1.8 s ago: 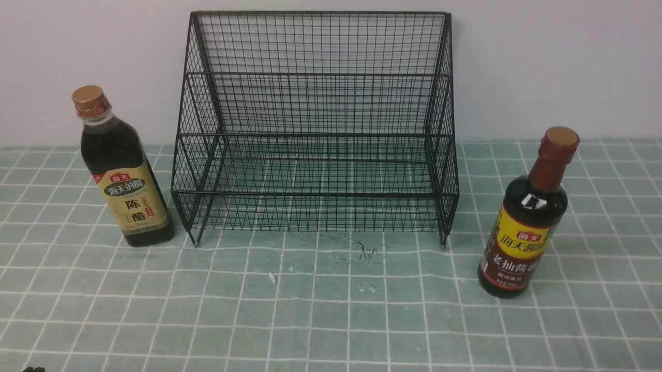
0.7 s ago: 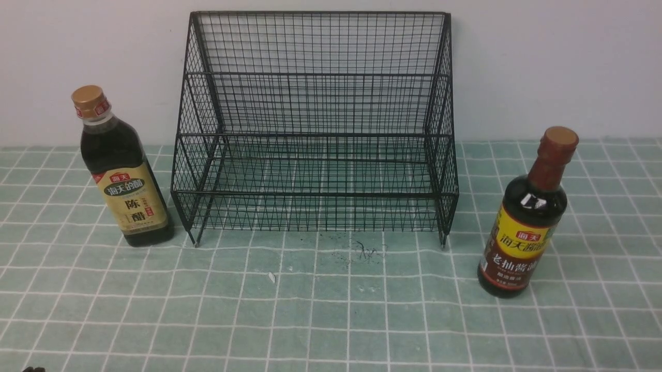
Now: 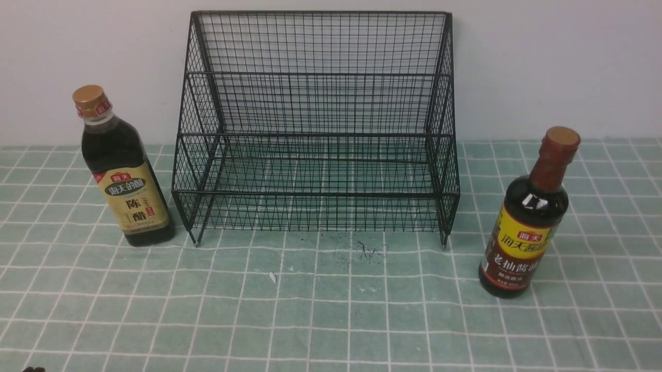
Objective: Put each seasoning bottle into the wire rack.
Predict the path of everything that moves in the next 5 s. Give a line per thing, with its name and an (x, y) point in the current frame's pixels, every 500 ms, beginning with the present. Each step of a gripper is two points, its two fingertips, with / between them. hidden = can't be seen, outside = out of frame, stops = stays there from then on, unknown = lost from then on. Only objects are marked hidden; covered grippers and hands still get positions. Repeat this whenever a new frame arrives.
soy sauce bottle with red neck: (525, 219) (525, 219) (525, 219) (525, 219) (525, 219) (529, 182) (472, 127) (409, 109) (404, 144) (411, 145) (413, 145)
robot's right gripper: outside outside (586, 88)/(628, 76) (525, 134)/(566, 116) (532, 171)/(562, 156) (537, 164)/(556, 152) (443, 26)/(464, 11) (392, 61)/(411, 49) (383, 93)/(405, 81) (441, 38)/(478, 15) outside

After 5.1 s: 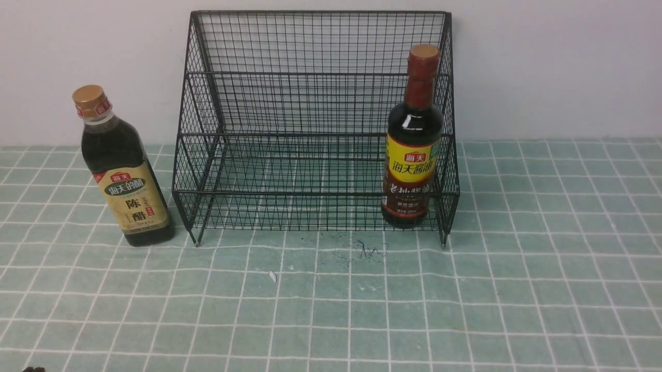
robot's left gripper: outside outside outside outside outside outside outside outside outside (11, 345)/(11, 345) outside

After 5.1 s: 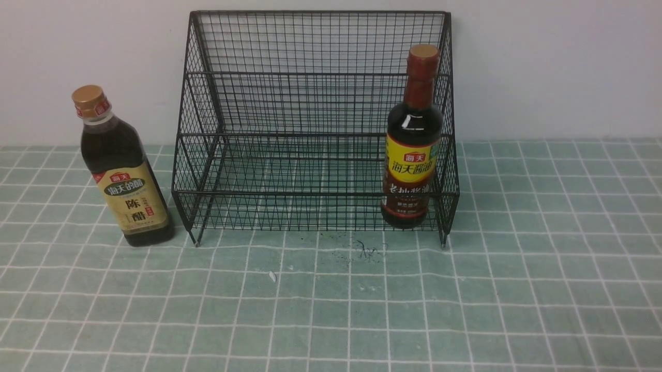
vinegar bottle with beige label: (123, 172) (123, 172) (123, 172) (123, 172) (123, 172) (107, 146) (95, 76) (149, 33) (209, 62) (230, 100) (238, 110)
robot's left gripper: outside outside outside/(49, 12) (54, 27)/(106, 20) (86, 81)/(131, 73) (90, 74)/(119, 72) outside outside outside (232, 13)/(257, 13) (222, 15)/(261, 19)

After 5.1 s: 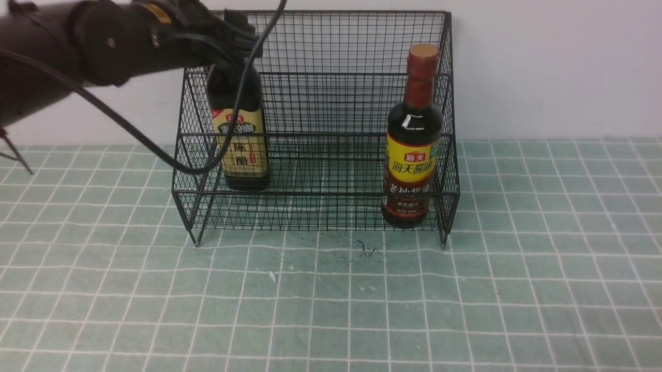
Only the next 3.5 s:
robot's left gripper: (215, 3)/(256, 7) (150, 11)/(152, 12) outside outside outside outside stops

